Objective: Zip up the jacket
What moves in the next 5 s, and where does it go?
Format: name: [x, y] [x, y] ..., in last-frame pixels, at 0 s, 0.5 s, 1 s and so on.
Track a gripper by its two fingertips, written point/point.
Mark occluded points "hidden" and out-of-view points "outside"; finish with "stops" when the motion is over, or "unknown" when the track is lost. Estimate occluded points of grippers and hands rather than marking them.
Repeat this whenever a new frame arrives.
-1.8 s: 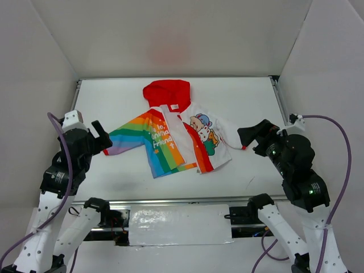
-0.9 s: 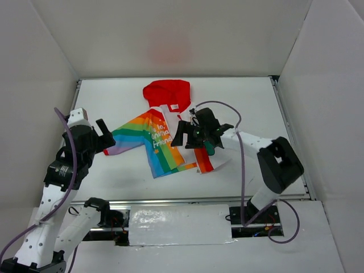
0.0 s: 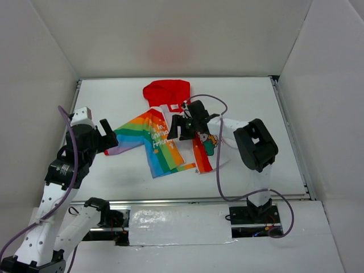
robot's left gripper: [93, 139]/[114, 133] [94, 139]/[114, 133] [94, 139]/[115, 133] [94, 139]/[115, 134] [95, 139]/[115, 134] [122, 145]/[139, 144] [149, 160]/[158, 160] [142, 162]/[152, 162] [136, 160]/[148, 159] [136, 160]/[147, 160] [139, 162]/[150, 161]
robot's right gripper: [168, 138]/[179, 139] [166, 143]/[174, 144] [167, 143]/[176, 145] [167, 146]/[172, 147] [168, 149]/[168, 149] [167, 149]/[167, 149] [158, 145]/[158, 145] [157, 160]/[159, 161] [160, 167]/[164, 170] [161, 176]/[161, 177] [158, 169]/[158, 169]

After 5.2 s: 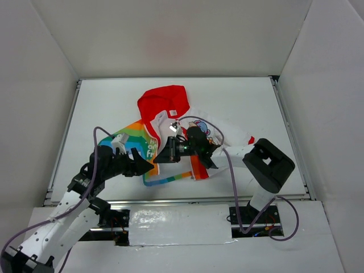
robot's left gripper: [144, 166]/[153, 165] [149, 167]/[155, 167] [151, 167]/[156, 167] [152, 167]/[158, 167] [153, 169]/[157, 168] [154, 168]/[157, 168] [153, 168]/[157, 168] [152, 169]/[156, 169] [154, 168]/[157, 168] stops

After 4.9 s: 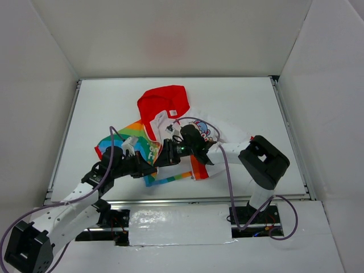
robot's right gripper: [154, 166]/[156, 166] [155, 167]/[156, 167] [155, 167]/[155, 167] [157, 166]/[157, 166] [161, 170]/[161, 170] [159, 168]/[159, 168] [159, 167]/[159, 167] [157, 166]/[161, 166] [169, 158]/[177, 158] [194, 173]/[202, 171] [196, 176]/[202, 174]

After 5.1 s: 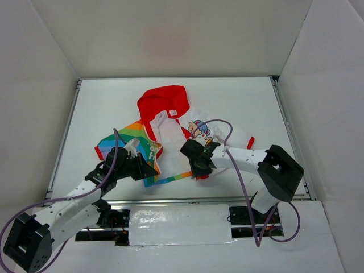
rainbow and white jacket with red hood: [171, 136] [171, 136] [171, 136] [171, 136] [171, 136] [171, 136] [170, 138] [167, 142] stops
robot's left gripper: [157, 172]/[157, 172] [157, 173]/[157, 173] [158, 172]/[158, 172] [164, 161]/[164, 161] [161, 161]/[161, 161] [159, 162]/[159, 162] [157, 158]/[157, 158] [162, 152]/[162, 152] [167, 154]/[167, 154] stops
robot's right gripper: [197, 176]/[202, 175] [198, 176]/[200, 176] [195, 172]/[195, 172] [183, 156]/[183, 156] [189, 142]/[189, 142] [184, 144]/[184, 144] [184, 146]/[184, 146] [180, 162]/[180, 162] [178, 156]/[178, 156] stops

